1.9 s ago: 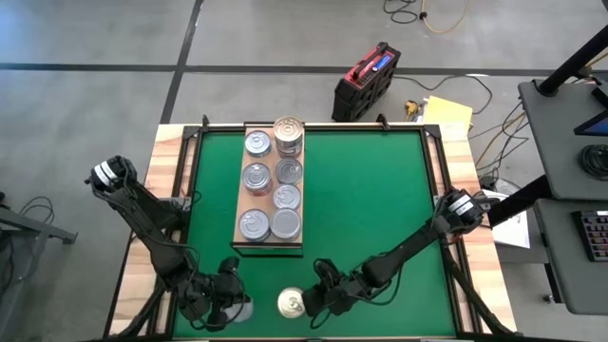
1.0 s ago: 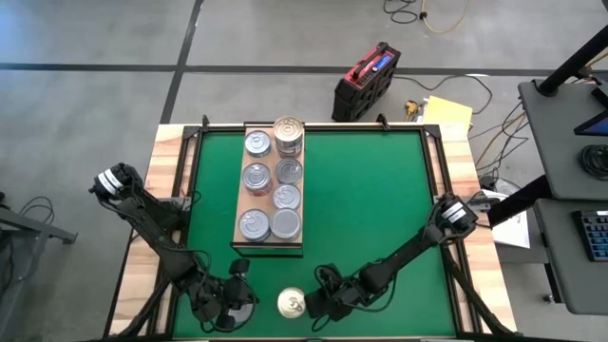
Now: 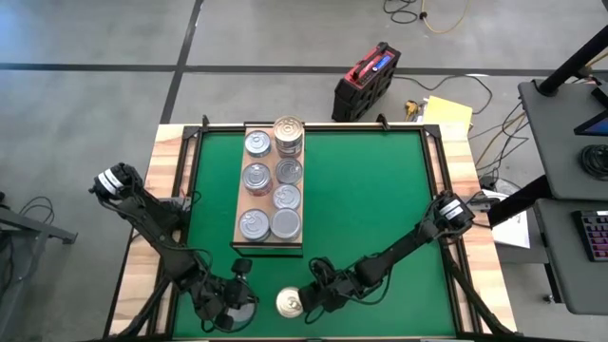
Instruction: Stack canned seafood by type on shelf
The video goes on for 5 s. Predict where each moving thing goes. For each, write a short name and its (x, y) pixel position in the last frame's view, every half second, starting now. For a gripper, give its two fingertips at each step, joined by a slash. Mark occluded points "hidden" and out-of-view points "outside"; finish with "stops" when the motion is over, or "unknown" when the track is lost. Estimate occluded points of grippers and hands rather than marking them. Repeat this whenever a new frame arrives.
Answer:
robot's left gripper: (258, 302)/(258, 302) (263, 298)/(263, 298) (268, 306)/(268, 306) (272, 315)/(272, 315) (273, 314)/(273, 314) (274, 313)/(274, 313) (275, 312)/(275, 312) (278, 305)/(278, 305) (283, 310)/(283, 310) (277, 306)/(277, 306) (277, 306)/(277, 306)

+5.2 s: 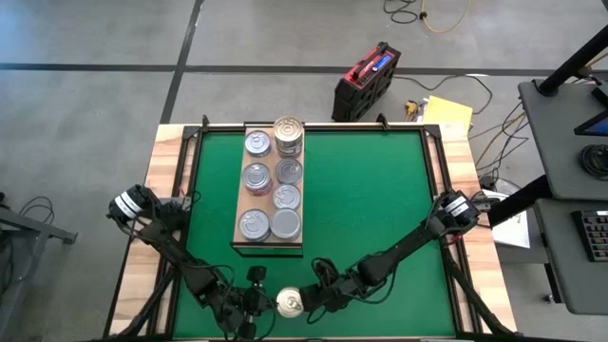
robot's right gripper: (307, 298)/(308, 298) (305, 298)/(311, 296) (303, 301)/(312, 297) (293, 299)/(305, 293) (290, 299)/(303, 292) (287, 301)/(298, 294) (288, 299)/(296, 294) (286, 299)/(296, 290) (284, 301)/(292, 293) (284, 302)/(289, 296) (289, 303)/(295, 297)

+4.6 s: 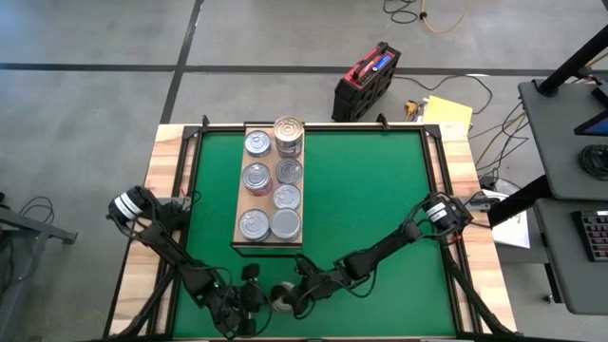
flat gold can: (283, 297) (296, 301) (298, 283) (287, 224) (288, 156) (295, 123) stops
robot's left gripper: (274, 301)/(274, 301) (268, 299)/(268, 299) (258, 295)/(258, 295) (245, 293)/(245, 293) (242, 285)/(242, 285) (233, 283)/(233, 283) (230, 275)/(230, 275) (235, 271)/(235, 271) stops
robot's right gripper: (284, 301)/(289, 296) (294, 304)/(299, 297) (303, 297)/(306, 290) (285, 227)/(287, 225) (288, 160)/(290, 162) (299, 120)/(301, 125) (295, 120)/(297, 125) stops

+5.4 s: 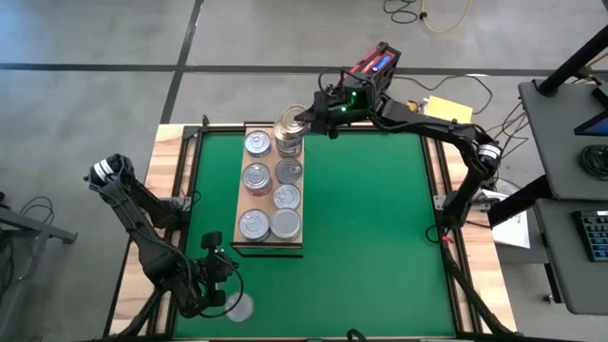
robot's right gripper: (295, 120)/(300, 127) (294, 120)/(299, 126) (293, 121)/(298, 127) (292, 120)/(297, 125) (291, 120)/(297, 126) (290, 118)/(295, 123) (289, 117)/(296, 121) (288, 119)/(295, 121) (287, 123)/(294, 122) (287, 127)/(295, 126) (287, 130)/(295, 127)

